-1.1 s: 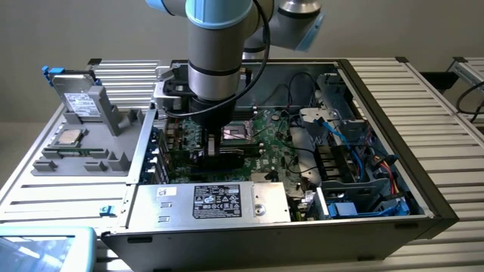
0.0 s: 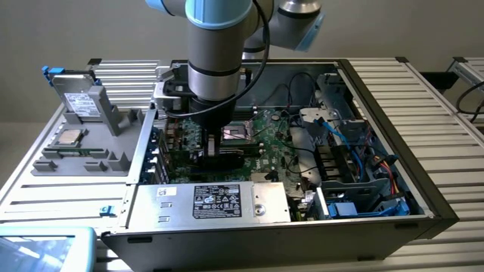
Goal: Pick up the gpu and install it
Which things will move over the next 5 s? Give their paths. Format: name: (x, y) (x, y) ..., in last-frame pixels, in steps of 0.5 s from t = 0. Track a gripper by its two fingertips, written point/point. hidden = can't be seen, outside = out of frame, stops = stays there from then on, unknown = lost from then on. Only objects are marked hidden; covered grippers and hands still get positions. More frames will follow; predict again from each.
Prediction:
gripper: (209, 159)/(209, 166) (209, 159)/(209, 166) (209, 159)/(209, 166) (209, 159)/(209, 166) (209, 157)/(209, 168) (209, 152)/(209, 165) (208, 145)/(208, 158) (208, 140)/(207, 153) stops

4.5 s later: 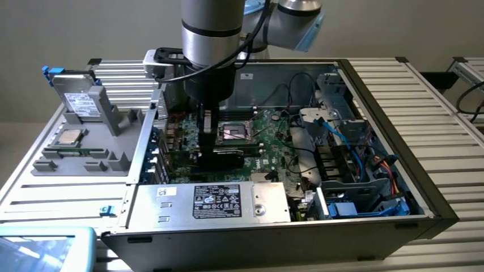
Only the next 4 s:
gripper: (207, 139)/(207, 151) (207, 139)/(207, 151) (207, 144)/(207, 147) (212, 143)/(212, 143) (211, 142)/(211, 143) (207, 144)/(207, 144) (206, 146)/(206, 146) (206, 148)/(206, 149) (207, 150)/(206, 151)

